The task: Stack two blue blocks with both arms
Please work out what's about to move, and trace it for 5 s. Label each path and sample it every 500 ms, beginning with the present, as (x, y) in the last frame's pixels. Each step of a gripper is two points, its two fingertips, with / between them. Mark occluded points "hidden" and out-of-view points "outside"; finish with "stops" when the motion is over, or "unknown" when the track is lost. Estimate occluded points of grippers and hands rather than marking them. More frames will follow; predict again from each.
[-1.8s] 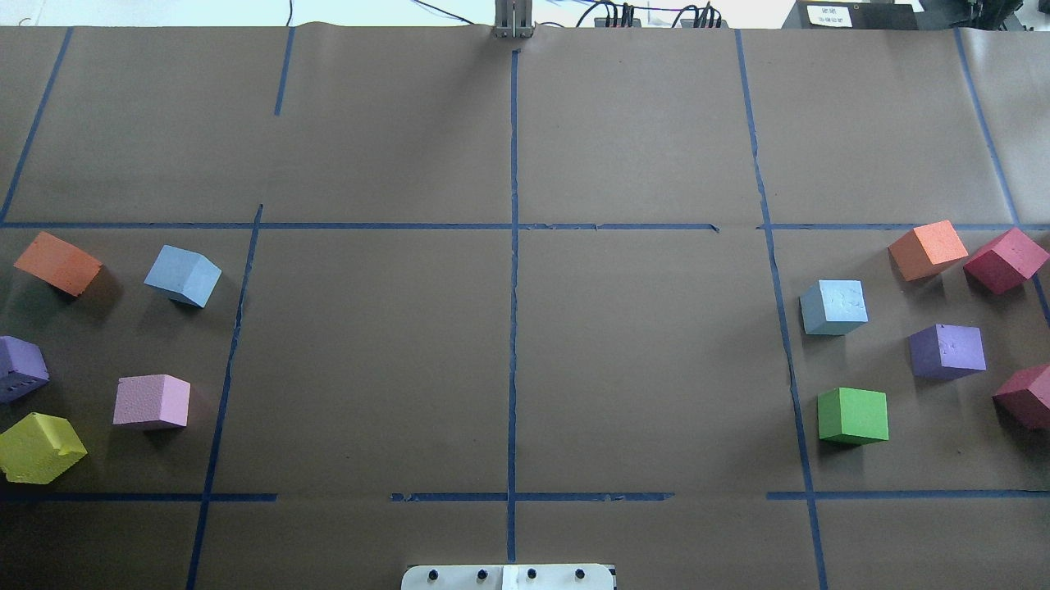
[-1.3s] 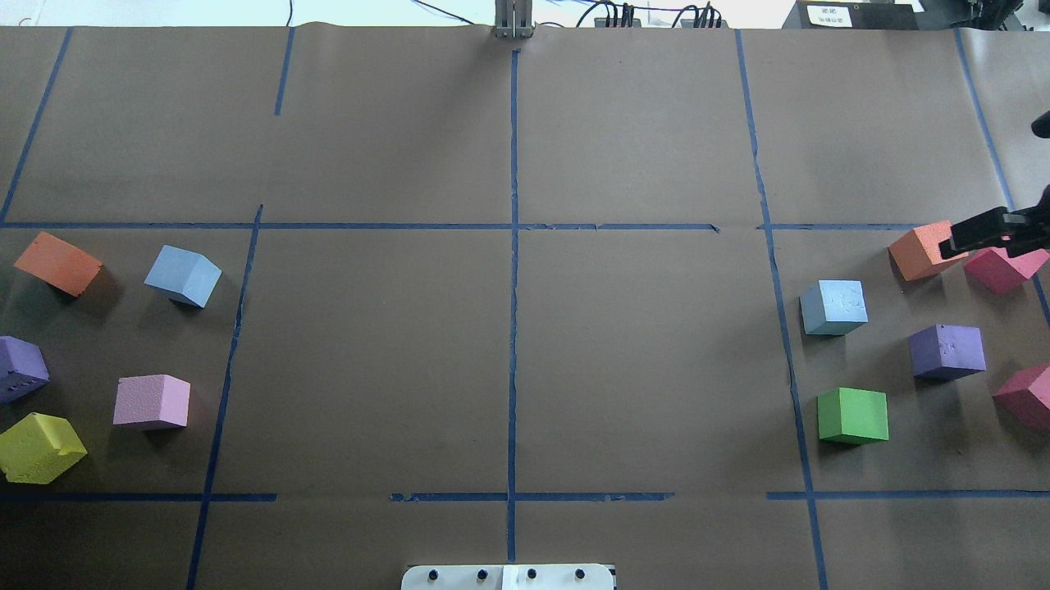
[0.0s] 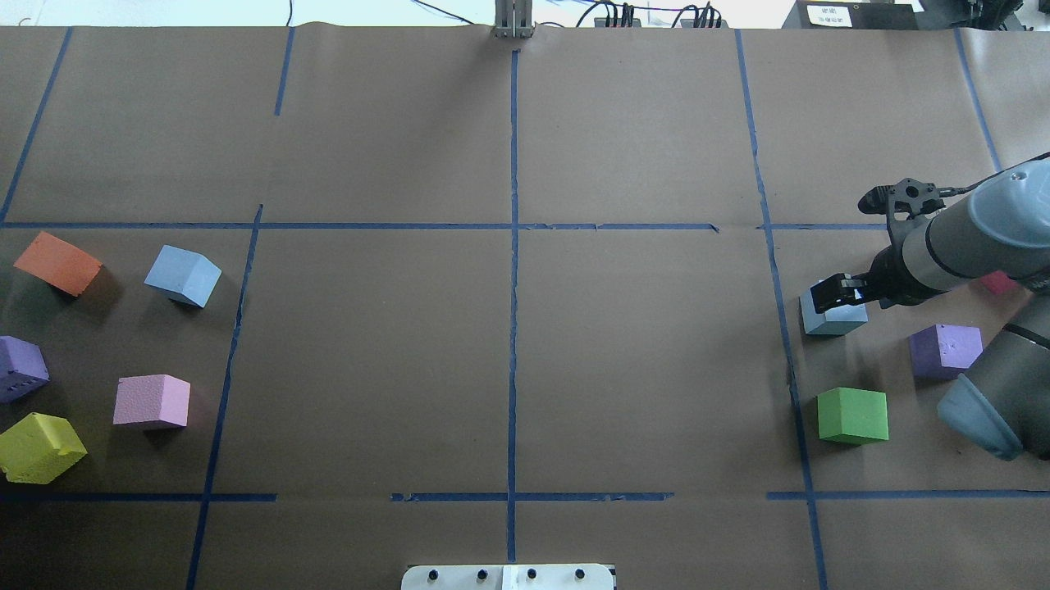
light blue foam block: (833, 306) (833, 308) (806, 297) (740, 280) (594, 270) (507, 270) (501, 274) stops
robot's right gripper: (818, 306)/(878, 301) (813, 316)/(872, 310) (804, 313)/(842, 309) (719, 283)/(753, 282) (561, 262)/(596, 266) (486, 275)/(521, 277) (468, 275)/(525, 277) (483, 227)/(547, 230) (623, 167)/(690, 160) (873, 176)/(933, 154) outside

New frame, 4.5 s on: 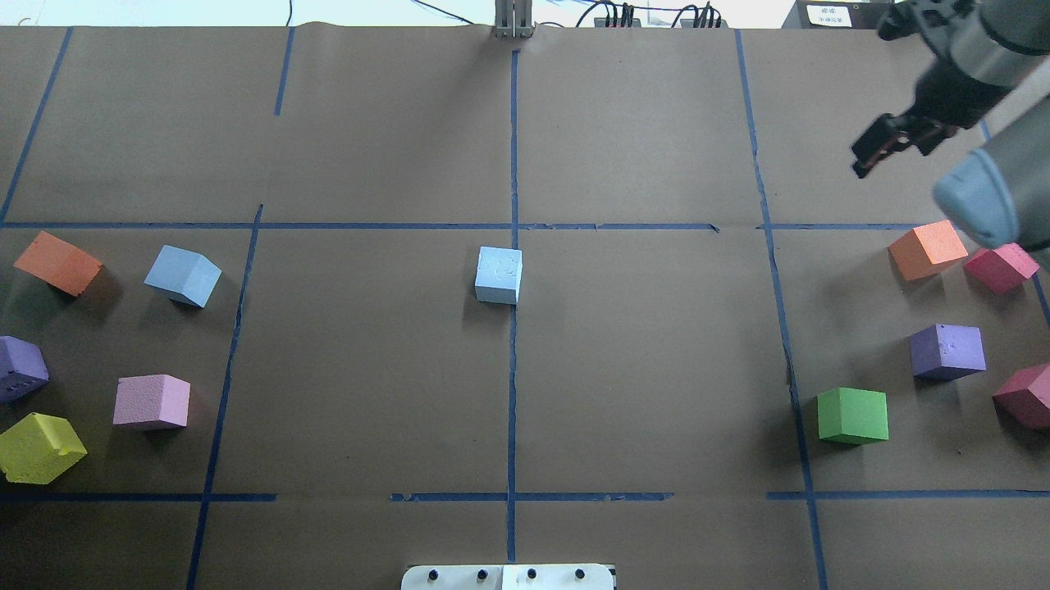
light blue foam block: (182, 275) (182, 275) (182, 275) (182, 275) (182, 275) (182, 277) (189, 279) (254, 244) (401, 226) (474, 244) (490, 255)
robot's left gripper: outside outside (9, 227)/(64, 246) (106, 248)/(160, 266) (141, 260)/(197, 275) (160, 268)/(214, 282) (177, 270)/(214, 280) (233, 237)/(268, 243) (383, 218)/(420, 222) (460, 237)/(497, 242) (473, 250)/(510, 254)
robot's right gripper: (853, 172)/(913, 151) outside outside stops

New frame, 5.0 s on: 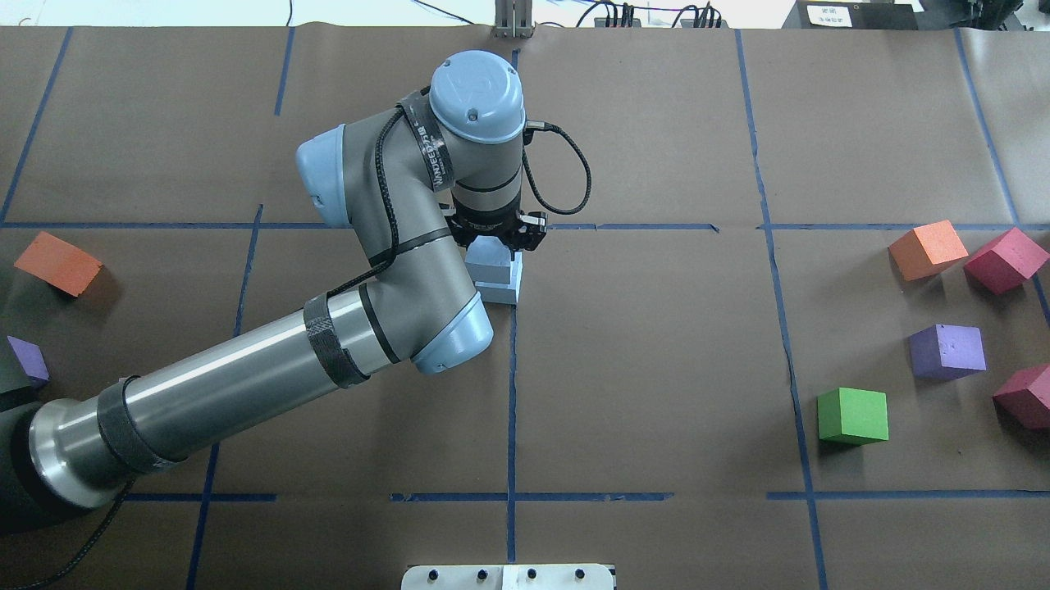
robot's left gripper: (473, 250)/(510, 254) (465, 247)/(524, 252) (452, 218)/(518, 222) (300, 176)/(368, 189) (20, 141)/(82, 166) outside outside outside outside stops

